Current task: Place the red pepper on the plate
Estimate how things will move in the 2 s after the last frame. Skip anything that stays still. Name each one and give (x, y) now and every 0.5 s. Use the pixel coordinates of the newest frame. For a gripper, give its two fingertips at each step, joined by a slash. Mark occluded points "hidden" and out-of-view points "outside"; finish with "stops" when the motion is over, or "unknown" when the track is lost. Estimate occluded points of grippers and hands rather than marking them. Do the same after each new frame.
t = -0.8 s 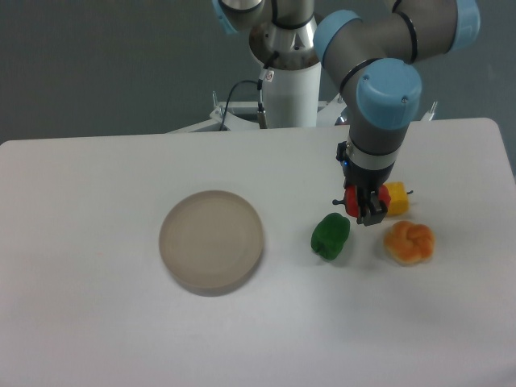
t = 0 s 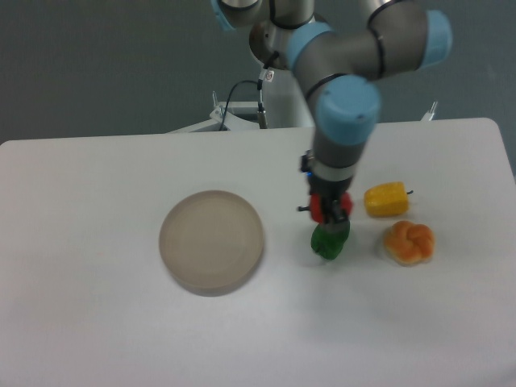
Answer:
red pepper: (330, 207) (255, 223) (236, 243) (232, 246) (232, 239)
gripper: (316, 214)/(315, 211) (244, 230)/(242, 226) (228, 257)/(213, 228) (243, 255)/(224, 218) (306, 239)/(286, 200)

